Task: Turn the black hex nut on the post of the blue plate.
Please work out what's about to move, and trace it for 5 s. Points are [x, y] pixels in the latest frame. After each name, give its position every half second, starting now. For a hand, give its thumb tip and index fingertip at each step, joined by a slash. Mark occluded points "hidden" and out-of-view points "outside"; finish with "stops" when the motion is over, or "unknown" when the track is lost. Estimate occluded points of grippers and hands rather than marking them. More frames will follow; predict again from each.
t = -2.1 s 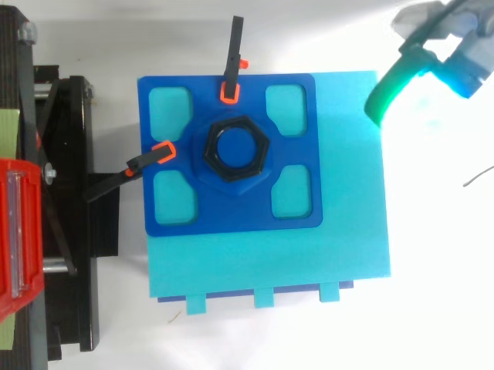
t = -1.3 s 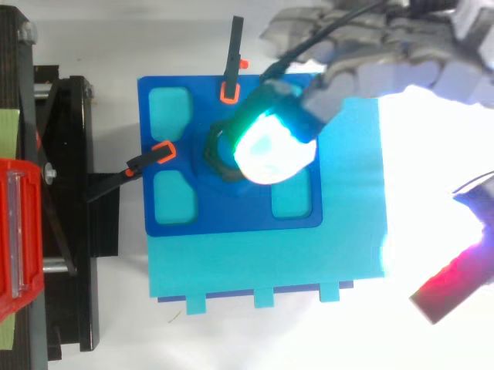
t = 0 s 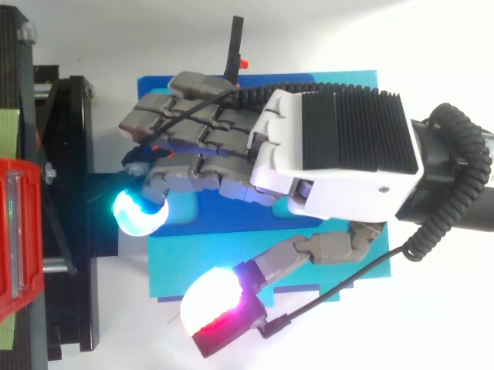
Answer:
five-fingered robot hand: [192, 320]/[134, 217] [200, 302]/[148, 206] [207, 287]/[162, 196] [214, 278]/[168, 190] [225, 253]/[180, 171] [240, 226]/[184, 153] [240, 211]/[189, 130] [227, 218]/[176, 131] [197, 247]/[143, 151] [198, 284]/[147, 183] [205, 293]/[160, 195]

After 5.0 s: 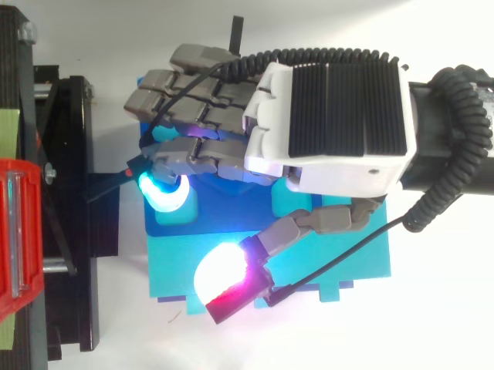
five-fingered robot hand: [205, 293]/[160, 195] [214, 288]/[177, 195] [224, 270]/[186, 183] [231, 248]/[186, 168] [239, 226]/[187, 152] [237, 219]/[183, 142] [230, 223]/[176, 135] [217, 255]/[163, 157] [215, 285]/[164, 182] [224, 289]/[176, 189] [230, 288]/[184, 191]

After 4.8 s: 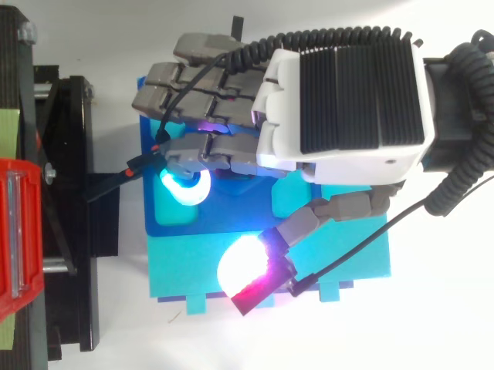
five-fingered robot hand: [229, 288]/[183, 190] [230, 290]/[184, 192] [212, 294]/[165, 198] [220, 278]/[174, 187] [232, 249]/[183, 164] [239, 228]/[185, 146] [233, 228]/[175, 142] [220, 259]/[161, 166] [219, 284]/[165, 191] [227, 278]/[175, 189] [235, 268]/[184, 183]

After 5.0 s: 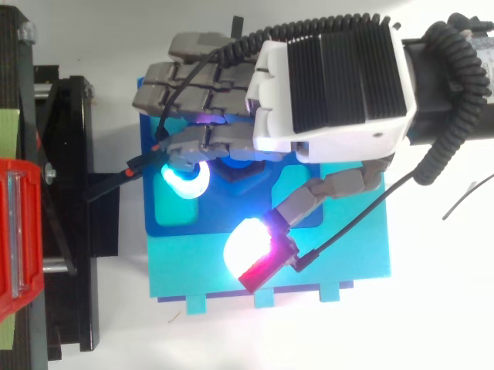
five-fingered robot hand: [235, 268]/[184, 183] [247, 243]/[190, 164] [253, 219]/[190, 143] [251, 215]/[184, 135] [247, 225]/[178, 142] [245, 257]/[180, 173] [243, 270]/[180, 185] [239, 278]/[176, 191] [239, 282]/[177, 196] [241, 280]/[180, 196] [245, 271]/[183, 190]

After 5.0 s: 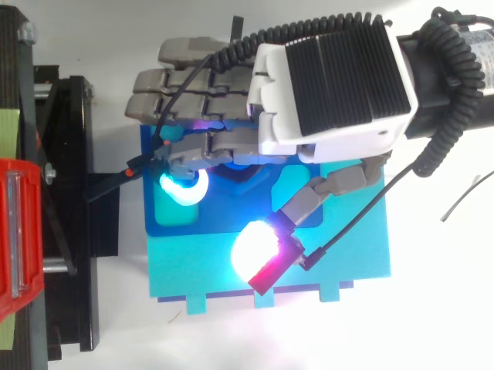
five-fingered robot hand: [245, 271]/[183, 190] [251, 254]/[186, 173] [261, 228]/[192, 153] [268, 212]/[196, 137] [274, 196]/[199, 121] [262, 214]/[184, 133] [242, 257]/[168, 171] [232, 288]/[161, 200] [239, 277]/[171, 192] [246, 252]/[178, 170] [259, 230]/[188, 153]

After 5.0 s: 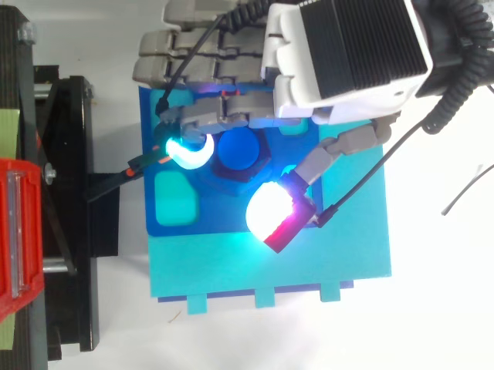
five-fingered robot hand: [259, 230]/[188, 153] [265, 216]/[191, 138] [271, 201]/[193, 122] [241, 267]/[164, 179] [245, 299]/[167, 211] [252, 287]/[175, 204] [257, 264]/[183, 183] [258, 257]/[182, 175] [257, 259]/[182, 177] [255, 264]/[180, 182] [256, 258]/[182, 177]

